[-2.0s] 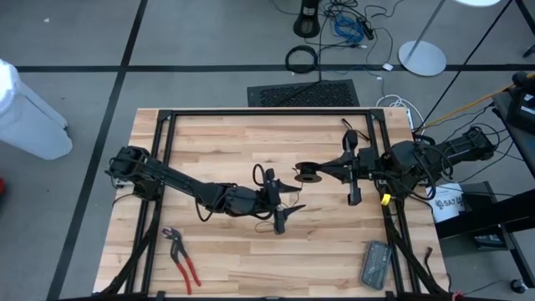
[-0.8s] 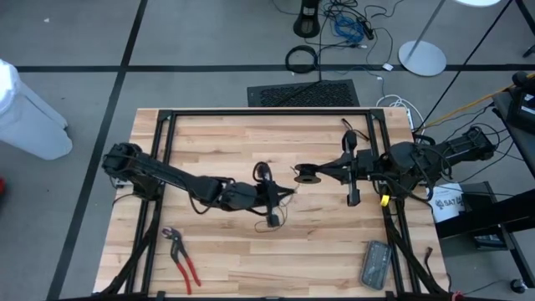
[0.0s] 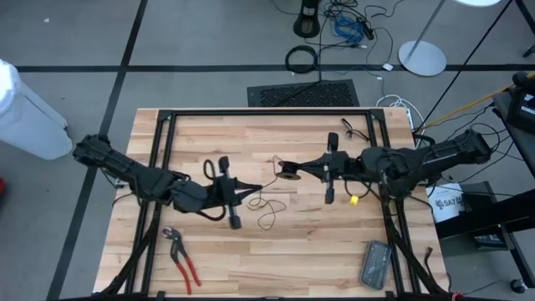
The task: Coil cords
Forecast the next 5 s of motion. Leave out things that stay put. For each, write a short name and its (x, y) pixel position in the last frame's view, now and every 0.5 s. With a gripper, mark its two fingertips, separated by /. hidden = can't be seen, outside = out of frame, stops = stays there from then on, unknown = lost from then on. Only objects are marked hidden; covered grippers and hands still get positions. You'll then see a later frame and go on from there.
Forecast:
black spool: (288, 171) (275, 169) (267, 164) (269, 156) (285, 155) (301, 161) (306, 167) (298, 174) (291, 179) (289, 181) (287, 183)
thin black cord: (266, 198) (259, 204) (263, 209) (272, 209) (276, 211) (276, 213) (275, 214) (274, 216) stops
robot's left gripper: (262, 186)/(262, 187) (250, 188)/(250, 188) (258, 207)/(258, 207) (285, 228)/(285, 228) (285, 222)/(285, 222) (271, 197)/(271, 197) (265, 197)/(265, 207) (278, 195)/(280, 206) (283, 197)/(285, 207) (276, 185)/(280, 195) (277, 186)/(281, 196)
robot's right gripper: (297, 167)/(297, 167) (283, 165)/(283, 165) (273, 161)/(273, 161) (274, 152)/(274, 152) (295, 151)/(295, 151) (311, 157)/(311, 157) (315, 162)/(315, 162) (305, 171)/(305, 171) (295, 174)/(295, 174) stops

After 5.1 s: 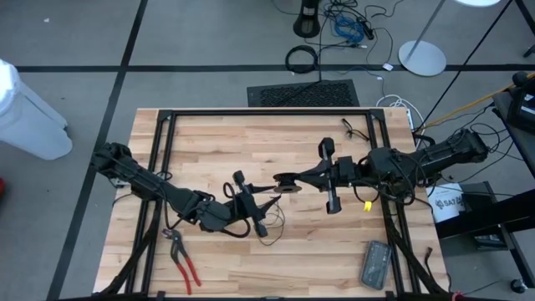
black spool: (287, 183) (287, 183) (287, 183) (287, 182) (281, 178) (278, 171) (279, 168) (288, 173) (295, 177) stops
robot's left gripper: (277, 186)/(281, 196) (278, 186)/(282, 196) (277, 188)/(277, 189) (249, 184)/(249, 184) (253, 198)/(253, 199) (265, 227)/(265, 227) (287, 236)/(287, 236) (287, 227)/(287, 227) (269, 209)/(268, 215) (266, 201)/(266, 208) (284, 197)/(286, 208)
robot's right gripper: (295, 177)/(295, 177) (295, 177)/(295, 177) (295, 177)/(295, 177) (295, 178)/(295, 178) (287, 173)/(287, 173) (286, 164)/(286, 164) (287, 163)/(287, 163) (298, 169)/(298, 169) (304, 172)/(304, 172) stops

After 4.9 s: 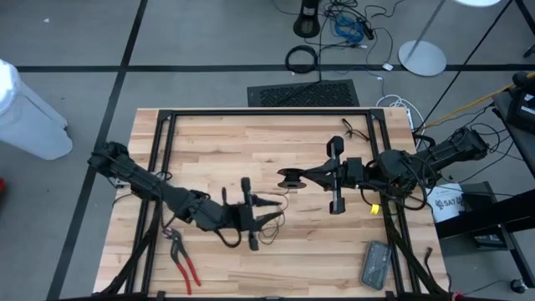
black spool: (292, 178) (292, 178) (291, 179) (290, 180) (288, 176) (287, 171) (277, 168) (271, 165) (274, 166) (280, 167) (293, 170)
robot's left gripper: (283, 203)/(284, 212) (286, 188)/(289, 203) (292, 185)/(295, 198) (288, 189)/(289, 189) (270, 185)/(271, 186) (257, 187)/(258, 188) (263, 211)/(264, 212) (289, 230)/(289, 231) (295, 222)/(295, 223) (291, 220)/(291, 221) (279, 213)/(279, 214)
robot's right gripper: (301, 173)/(301, 173) (301, 172)/(301, 172) (299, 173)/(299, 173) (299, 174)/(299, 174) (297, 171)/(297, 171) (296, 166)/(296, 166) (288, 163)/(288, 163) (278, 160)/(278, 160) (281, 159)/(281, 159) (288, 160)/(288, 160) (303, 165)/(303, 165)

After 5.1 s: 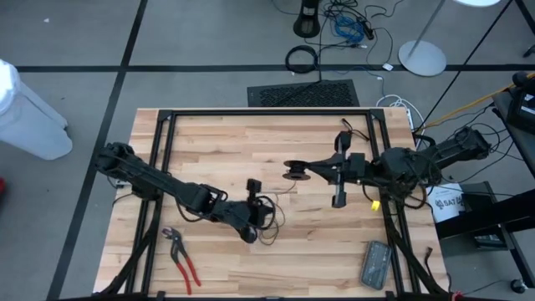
robot's left gripper: (274, 208)/(274, 209) (248, 200)/(248, 204) (245, 192)/(247, 199) (268, 199)/(270, 206) (282, 189)/(286, 205) (287, 187)/(291, 203) (290, 187)/(294, 203) (293, 193)/(294, 201) (292, 198)/(292, 198) (272, 191)/(272, 191) (260, 195)/(260, 196)

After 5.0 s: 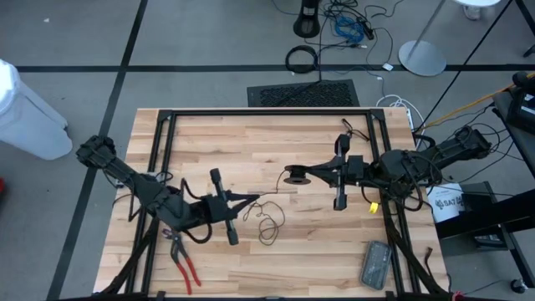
black spool: (298, 175) (295, 177) (284, 175) (274, 169) (281, 168) (295, 171) (308, 177) stops
thin black cord: (267, 213) (266, 217) (266, 219) (270, 218) (274, 217) (277, 217) (280, 218) stops
robot's left gripper: (260, 195)/(260, 196) (255, 204)/(255, 204) (258, 215)/(258, 216) (279, 219)/(279, 219) (296, 233)/(296, 233) (292, 219)/(292, 220) (276, 217)/(275, 223) (276, 210)/(276, 217) (290, 213)/(291, 221) (294, 203)/(296, 215) (297, 199)/(299, 211)
robot's right gripper: (306, 169)/(306, 169) (304, 171)/(304, 171) (291, 169)/(291, 169) (280, 165)/(280, 165) (287, 162)/(287, 162) (305, 167)/(305, 167) (317, 172)/(317, 172) stops

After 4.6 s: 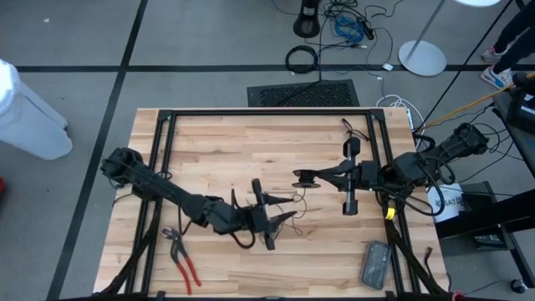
black spool: (306, 179) (306, 179) (306, 179) (306, 179) (304, 180) (296, 179) (281, 173) (273, 169) (279, 166) (291, 171) (304, 177)
thin black cord: (283, 218) (283, 218) (283, 218) (282, 217) (274, 213) (268, 214) (266, 218) (270, 219) (277, 217) stops
robot's left gripper: (294, 200)/(297, 212) (298, 198)/(300, 210) (298, 193)/(300, 205) (298, 196)/(299, 200) (281, 189)/(281, 189) (260, 194)/(260, 194) (257, 201)/(257, 201) (272, 229)/(272, 229) (296, 226)/(296, 226) (299, 215)/(299, 215) (292, 200)/(292, 200)
robot's right gripper: (315, 173)/(315, 173) (315, 173)/(315, 173) (315, 173)/(315, 173) (315, 173)/(315, 173) (314, 175)/(314, 175) (303, 175)/(303, 175) (289, 169)/(289, 169) (281, 165)/(281, 165) (288, 163)/(288, 163) (302, 168)/(302, 168) (313, 173)/(313, 173)

